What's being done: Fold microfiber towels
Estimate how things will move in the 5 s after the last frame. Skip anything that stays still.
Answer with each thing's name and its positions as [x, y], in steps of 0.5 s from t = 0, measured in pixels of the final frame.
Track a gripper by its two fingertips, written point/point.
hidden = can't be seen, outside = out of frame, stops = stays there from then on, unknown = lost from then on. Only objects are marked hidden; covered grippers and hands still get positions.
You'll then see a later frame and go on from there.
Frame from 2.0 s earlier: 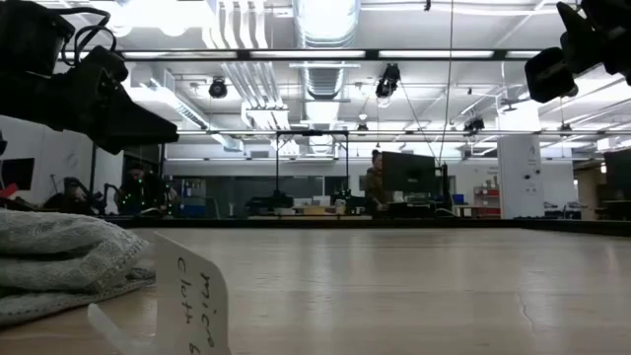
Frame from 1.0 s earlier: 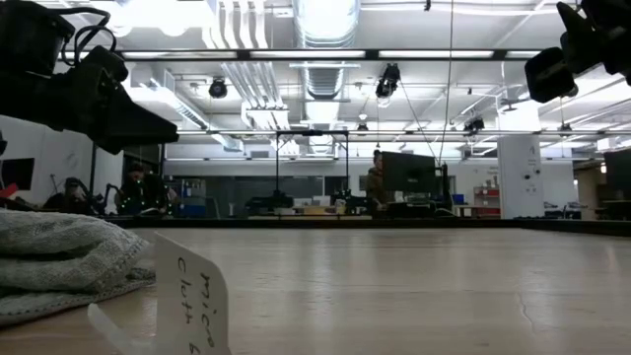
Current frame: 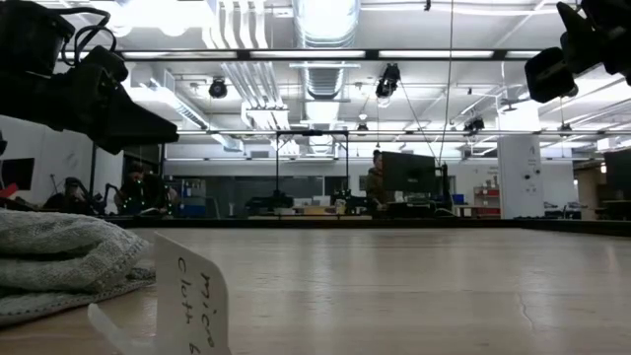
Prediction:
robot's left gripper: [175, 151]/[174, 145] [176, 150]/[175, 143] [175, 152]/[176, 141] [174, 156]/[178, 137] [173, 157]/[178, 136] [173, 157]/[179, 136] [173, 157]/[178, 136] [175, 151]/[180, 130] [190, 81]/[189, 58] [185, 33]/[178, 12] [134, 28]/outside
robot's right gripper: outside/[563, 4] outside/[563, 4] outside/[562, 4] outside/[562, 4] outside/[563, 4] outside/[564, 4] [546, 6]/[534, 21] [511, 29]/[505, 42] [505, 8]/[499, 20] outside outside

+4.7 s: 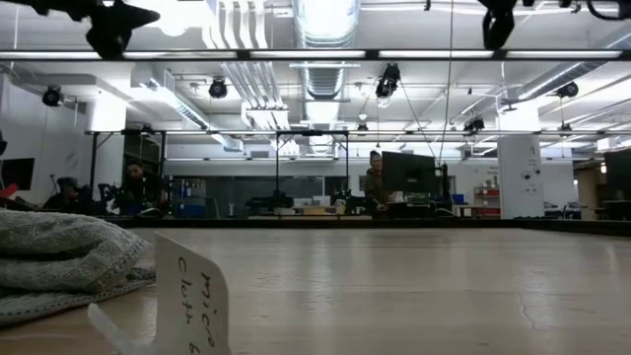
robot's left gripper: [168, 31]/[160, 6] [110, 23]/outside [61, 36]/outside [78, 46]/[47, 15] [54, 35]/[24, 6] [58, 52]/[15, 11] [41, 43]/outside outside outside outside outside
robot's right gripper: outside outside outside [384, 12]/[384, 20] [342, 1]/[343, 7] outside/[317, 0] outside stops

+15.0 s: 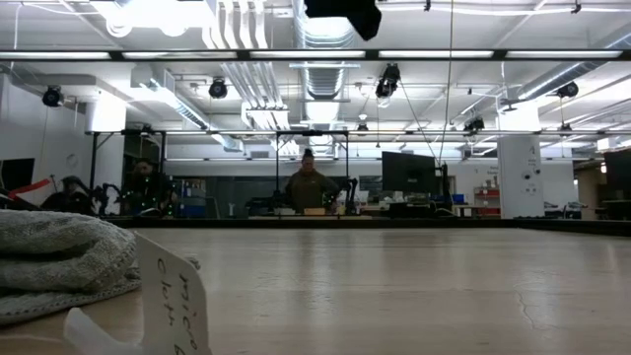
robot's right gripper: [307, 5]/[308, 13] [294, 36]/[293, 43] [247, 48]/[247, 56] [207, 49]/[206, 59] [195, 71]/[195, 81] [186, 67]/[188, 95] [175, 81]/[181, 110] [165, 68]/[170, 96] [144, 36]/[149, 65] outside outside

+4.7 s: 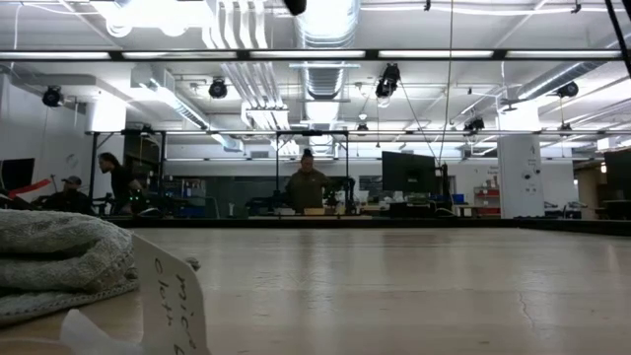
gray microfiber towel with tags: [59, 268] [59, 268] [59, 268] [90, 267] [128, 261] [165, 259] [182, 260] [182, 257] [182, 253] stops
robot's left gripper: outside outside outside outside outside [132, 225]/[132, 225] [184, 222]/[184, 222] [209, 221]/[209, 221] [217, 220]/[217, 220] [225, 211]/[225, 211] [216, 216]/[216, 216]
robot's right gripper: outside outside outside outside outside outside outside/[355, 7] [358, 8]/[360, 21] outside [376, 9]/[379, 26] [377, 20]/[381, 40]

